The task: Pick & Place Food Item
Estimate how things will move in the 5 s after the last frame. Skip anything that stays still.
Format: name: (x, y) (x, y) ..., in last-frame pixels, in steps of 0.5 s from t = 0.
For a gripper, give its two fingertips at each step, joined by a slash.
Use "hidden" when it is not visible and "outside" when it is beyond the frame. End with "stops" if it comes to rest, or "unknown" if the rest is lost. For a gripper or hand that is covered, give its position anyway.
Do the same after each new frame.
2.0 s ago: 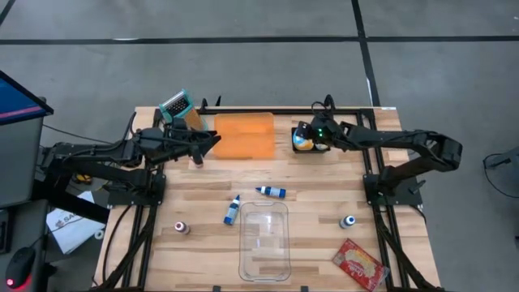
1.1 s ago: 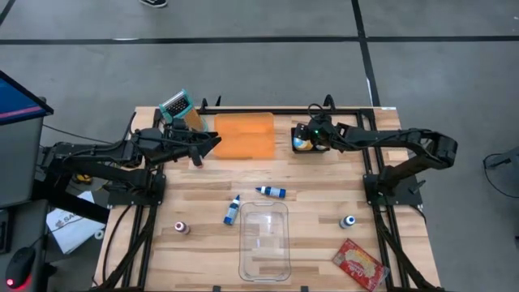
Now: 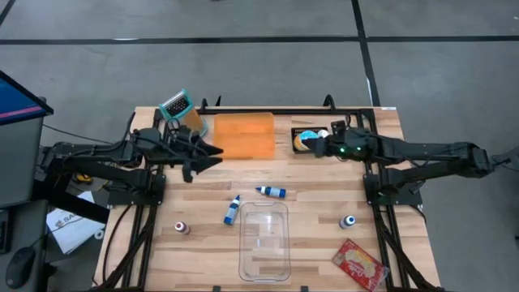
robot's left gripper: (223, 150)/(223, 158) (206, 134)/(210, 146) (176, 159)/(185, 165) (191, 161)/(200, 161) (189, 156)/(199, 156) (192, 154)/(202, 154) (193, 154)/(201, 154) (194, 153)/(201, 153) (197, 153)/(198, 153) (197, 154)/(197, 154) (193, 146)/(205, 146)

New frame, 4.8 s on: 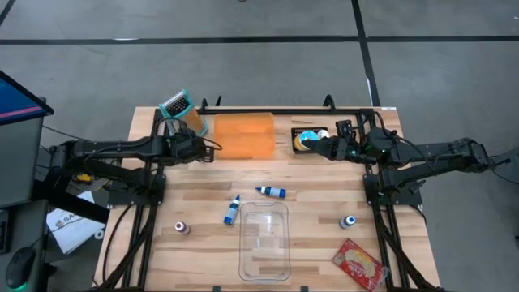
red food coloring bottle: (200, 159) (201, 157) (200, 156) (208, 167) (215, 179) (234, 192) hidden hidden hidden (250, 213) (250, 213)
robot's left gripper: (198, 148)/(204, 149) (197, 147)/(210, 148) (195, 149)/(206, 151) (197, 151)/(202, 152) (209, 163)/(213, 165) (233, 182)/(234, 188) (249, 207)/(246, 213) (254, 213)/(252, 219) (252, 212)/(250, 219) (252, 212)/(250, 218) (218, 190)/(217, 200)

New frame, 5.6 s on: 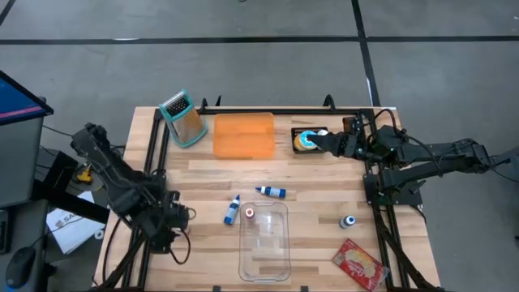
red food coloring bottle: (182, 228) (182, 228) (182, 228) (182, 228) (183, 227) (184, 254) (185, 264) hidden hidden hidden hidden
robot's left gripper: (182, 220)/(180, 235) (179, 219)/(180, 233) (180, 221)/(180, 234) (180, 222)/(181, 235) (181, 224)/(182, 229) (201, 211)/(201, 211) (188, 215)/(190, 220) (183, 259)/(191, 268) (176, 277)/(187, 283) (176, 274)/(186, 279) (179, 275)/(185, 278)

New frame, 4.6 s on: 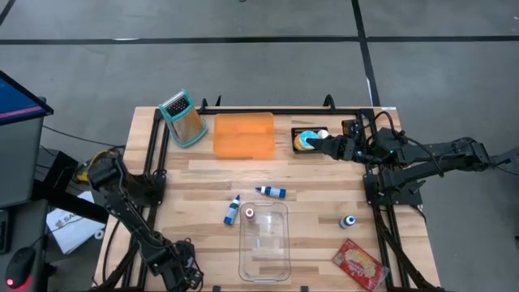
red food coloring bottle: hidden hidden (195, 233) (225, 231) (240, 251) (251, 244) (259, 236) (264, 230) stops
robot's left gripper: (178, 276)/(188, 282) (179, 273)/(184, 276) (189, 248)/(192, 251) (209, 248)/(211, 249) (228, 263)/(231, 265) (240, 258)/(245, 260) (243, 261)/(246, 264) (213, 212)/(218, 215) (221, 187)/(229, 189) (231, 198)/(239, 202) (227, 201)/(234, 204)
robot's right gripper: (310, 141)/(307, 141) (310, 138)/(307, 138) (309, 140)/(307, 139) (310, 139)/(307, 138) (309, 147)/(306, 145) (310, 154)/(306, 152) (310, 156)/(306, 154) (310, 153)/(305, 151) (308, 145)/(305, 144) stops

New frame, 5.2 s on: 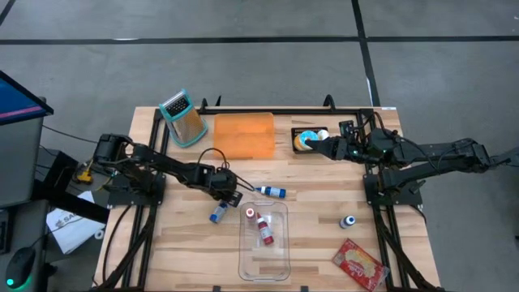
blue food coloring bottle: (221, 210) (232, 197) (254, 195) (276, 208) (274, 215) stops
blue food coloring bottle: (347, 221) (347, 221) (347, 221) (347, 221) (347, 221) (347, 221) (347, 221) (347, 221) (347, 221) (347, 221) (321, 202)
robot's left gripper: (227, 199)/(229, 199) (236, 178)/(237, 178) (263, 181)/(263, 182) (291, 205)/(291, 207) (278, 204)/(279, 209) (263, 150)/(266, 157) (231, 130)/(234, 136) (235, 133)/(238, 139) (230, 135)/(233, 140) (223, 136)/(226, 141) (197, 148)/(199, 153)
robot's right gripper: (306, 142)/(305, 142) (306, 142)/(305, 142) (306, 139)/(306, 139) (306, 138)/(306, 138) (306, 140)/(306, 140) (306, 166)/(310, 164) (342, 206)/(351, 201) (341, 218)/(355, 215) (342, 221)/(355, 219) (347, 221)/(354, 220) (330, 201)/(335, 200)

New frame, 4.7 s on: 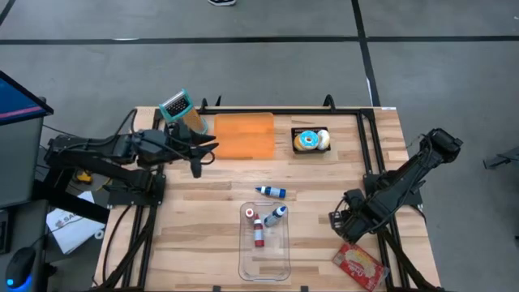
blue food coloring bottle: (346, 220) (304, 191) (283, 205) hidden hidden (268, 234) (268, 234) (268, 234) (268, 234) (268, 234) (268, 238)
robot's left gripper: (216, 137)/(219, 142) (197, 161)/(200, 165) (215, 171)/(216, 176) (215, 168)/(217, 173) (217, 171)/(218, 176) (216, 175)/(215, 178) (208, 179)/(207, 182) (210, 186)/(210, 188) stops
robot's right gripper: (347, 220)/(352, 219) (310, 185)/(315, 183) (295, 209)/(299, 205) (278, 228)/(281, 223) (271, 230)/(277, 220) (275, 230)/(283, 216) (274, 223)/(282, 210) (273, 183)/(280, 171) (265, 187)/(270, 175) (258, 194)/(262, 181) (260, 191)/(264, 179)

